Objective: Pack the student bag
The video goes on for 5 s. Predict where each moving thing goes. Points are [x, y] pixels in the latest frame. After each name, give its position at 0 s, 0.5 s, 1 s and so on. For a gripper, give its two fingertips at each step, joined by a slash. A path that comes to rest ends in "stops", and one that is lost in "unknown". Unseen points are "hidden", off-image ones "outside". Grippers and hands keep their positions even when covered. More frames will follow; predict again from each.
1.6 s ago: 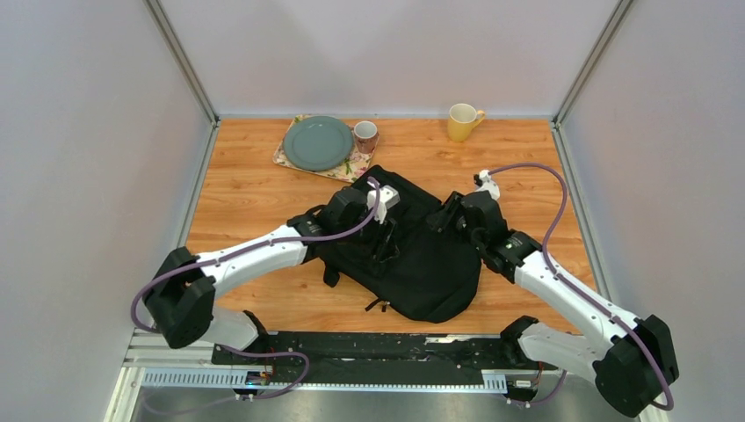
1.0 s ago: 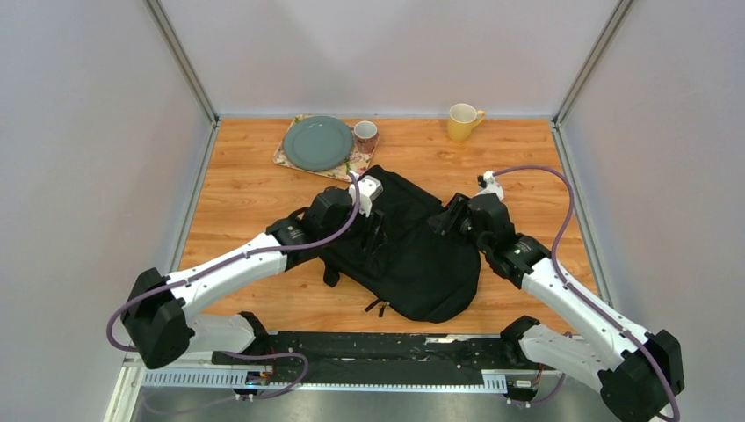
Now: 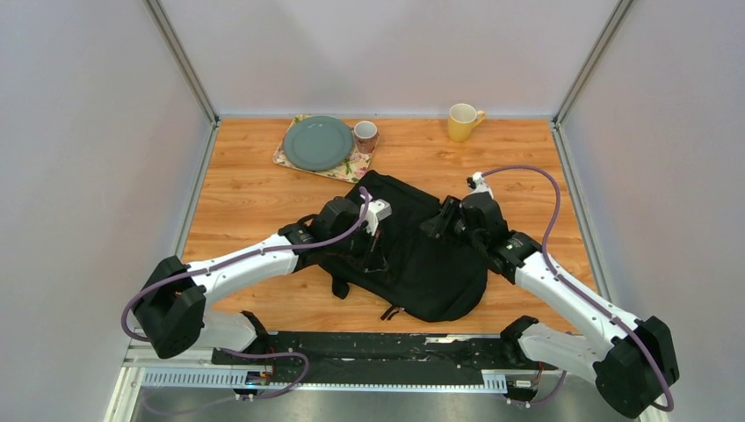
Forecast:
black backpack: [404, 246] [404, 246] [403, 247] [402, 247] [402, 247] [395, 249] [387, 250] stops
robot's left gripper: [387, 267]/[387, 267] [388, 269]/[388, 269] [382, 257]/[382, 258] [330, 252]/[352, 259] [328, 284]/[347, 284] [326, 257]/[343, 251] [320, 239]/[333, 232] [306, 251]/[320, 243] [288, 252]/[306, 242] [281, 256]/[300, 245] [283, 256]/[301, 245]
robot's right gripper: [421, 226]/[432, 230] [392, 207]/[394, 207] [408, 220]/[411, 220] [439, 202]/[458, 206] [456, 231]/[473, 239] [437, 266]/[453, 274] [426, 261]/[444, 268] [382, 228]/[401, 225] [337, 246]/[355, 233] [330, 246]/[343, 237] [338, 237]/[339, 237]

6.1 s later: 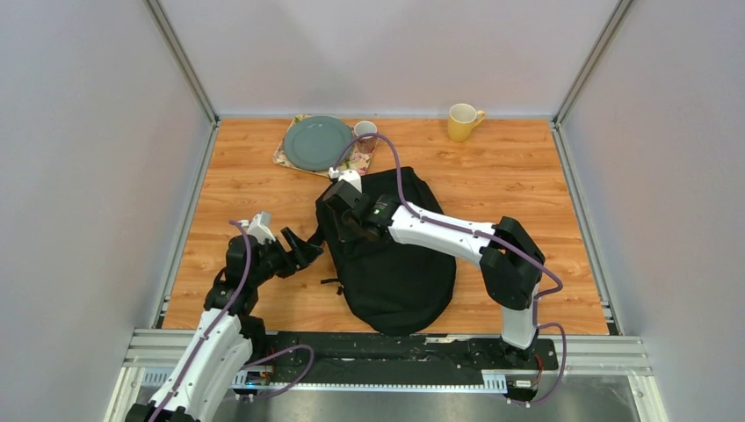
robot's left gripper: [304, 257]/[321, 249] [305, 257]/[321, 249] [305, 257]/[321, 249] [306, 257]/[322, 249] [314, 255]/[328, 246] [327, 245]/[340, 238] [333, 251]/[342, 246] [341, 249]/[341, 249] [339, 248]/[339, 248] stops
robot's right gripper: [344, 230]/[346, 229] [344, 226]/[347, 225] [342, 228]/[348, 226] [346, 226]/[346, 226] [349, 223]/[349, 223] [352, 226]/[352, 226] [351, 227]/[351, 227] [351, 229]/[351, 229] [358, 227]/[358, 227] [370, 222]/[370, 222] [387, 220]/[387, 220]

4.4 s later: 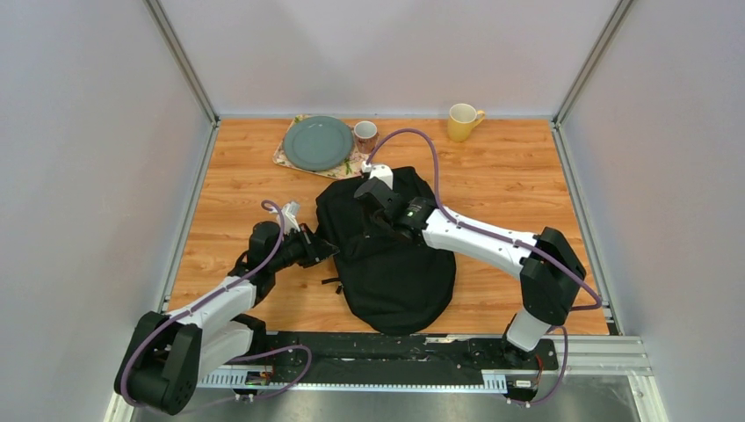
robot's left gripper: [337, 249]/[337, 249] [336, 248]/[336, 248] [331, 248]/[331, 248] [332, 247]/[332, 247] [327, 249]/[331, 248] [331, 260]/[340, 259] [349, 236]/[358, 233] [347, 246]/[358, 242] [339, 237]/[354, 235] [337, 265]/[350, 263] [322, 235]/[342, 235]
robot's right gripper: [369, 223]/[369, 223] [381, 221]/[381, 221] [415, 213]/[415, 213] [436, 217]/[436, 217] [445, 221]/[457, 226] [415, 224]/[431, 230] [411, 243]/[427, 248] [417, 217]/[434, 223] [438, 213]/[456, 220] [438, 249]/[455, 258] [437, 220]/[454, 228]

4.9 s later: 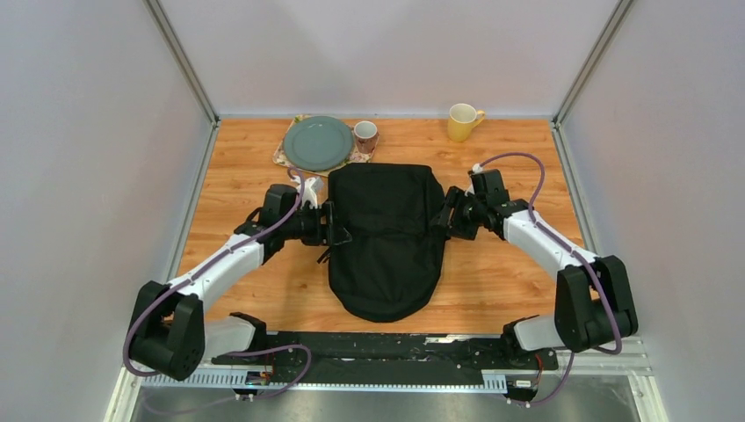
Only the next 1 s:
robot's left gripper: [332, 237]/[350, 237] [288, 230]/[312, 228] [272, 228]/[298, 227]
robot's right gripper: [431, 224]/[448, 232] [466, 201]/[488, 208] [480, 192]/[512, 198]

